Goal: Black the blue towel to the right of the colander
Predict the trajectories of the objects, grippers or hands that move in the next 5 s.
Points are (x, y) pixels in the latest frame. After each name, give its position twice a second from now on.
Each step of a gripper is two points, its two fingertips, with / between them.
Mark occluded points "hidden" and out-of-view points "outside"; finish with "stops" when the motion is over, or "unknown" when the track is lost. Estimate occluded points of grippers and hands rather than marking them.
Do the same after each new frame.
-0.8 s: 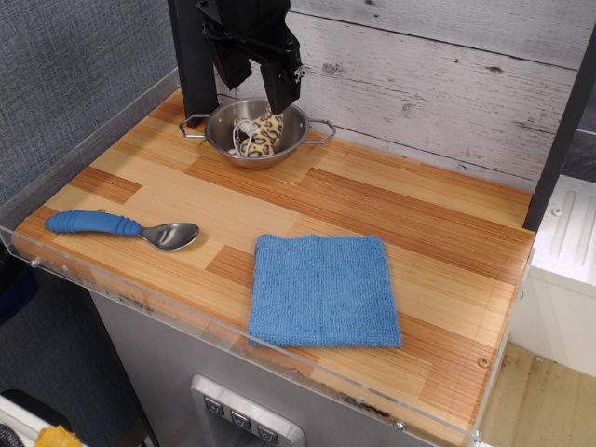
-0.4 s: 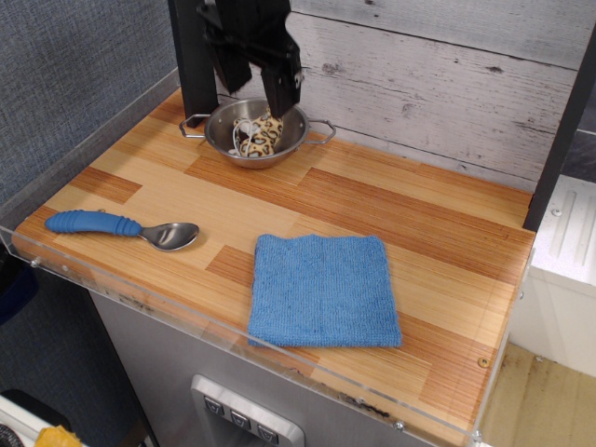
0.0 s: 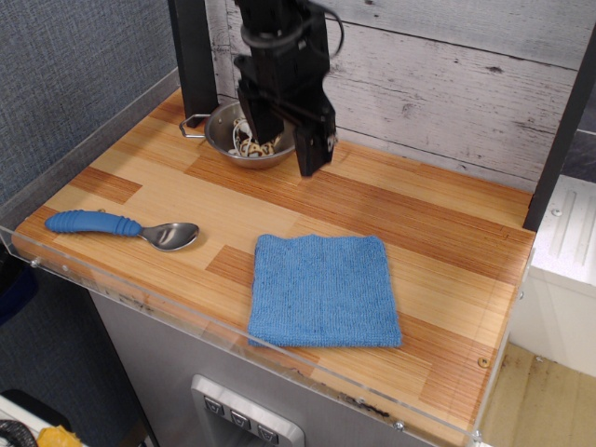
blue towel: (323, 292) (323, 292) (323, 292) (323, 292) (333, 282) (366, 249) (401, 224) (427, 209) (423, 211) (419, 214) (419, 214)
black robot gripper: (263, 143)/(308, 175) (274, 202)/(315, 244) (283, 249)/(321, 298) (289, 275)/(325, 325) (299, 264)/(335, 312) (333, 233)/(369, 276) (368, 210)/(406, 250) (394, 196)/(432, 235) (388, 191)/(427, 231) (386, 146)/(429, 187) (373, 106)/(418, 153)

